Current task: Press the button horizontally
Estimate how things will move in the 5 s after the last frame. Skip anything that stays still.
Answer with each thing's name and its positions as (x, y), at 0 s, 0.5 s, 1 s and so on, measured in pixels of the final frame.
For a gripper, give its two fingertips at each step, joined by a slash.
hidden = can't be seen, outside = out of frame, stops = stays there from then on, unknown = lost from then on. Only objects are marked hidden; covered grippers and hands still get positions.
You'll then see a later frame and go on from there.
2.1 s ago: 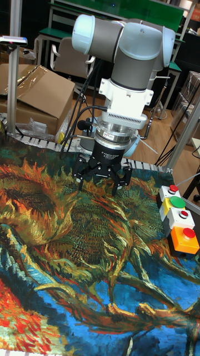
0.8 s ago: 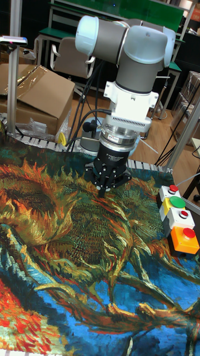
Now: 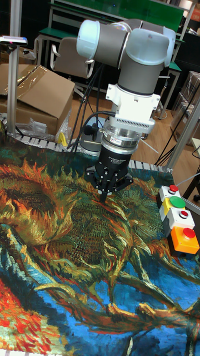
black two-finger gripper: (101, 201)/(104, 202) (106, 207)/(109, 208) (104, 208)/(108, 209) (86, 204)/(93, 205) (62, 198)/(74, 200) (38, 193)/(56, 197) (23, 193)/(45, 197) (9, 193)/(35, 198) (6, 193)/(28, 199) (2, 193)/(21, 200) (0, 193)/(15, 201)

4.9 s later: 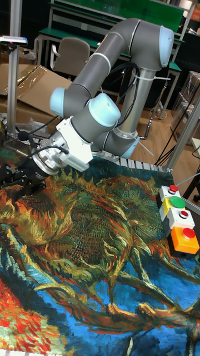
black two-finger gripper: (0, 193)/(15, 201) (0, 198)/(17, 205) (0, 205)/(17, 211) (0, 205)/(13, 211) (0, 205)/(8, 211) (0, 206)/(1, 211) (0, 206)/(1, 212) (0, 207)/(2, 212) (0, 209)/(5, 214) (0, 212)/(4, 217) (0, 214)/(1, 219)

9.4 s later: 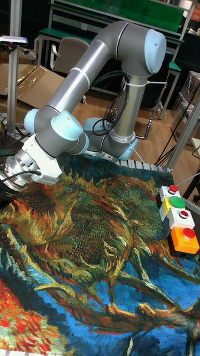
black two-finger gripper: outside outside outside outside outside (0, 216)/(1, 220) (18, 222)/(19, 224) (47, 231)/(50, 232) (62, 230)/(65, 231) (74, 227)/(77, 227) (83, 224)/(86, 224)

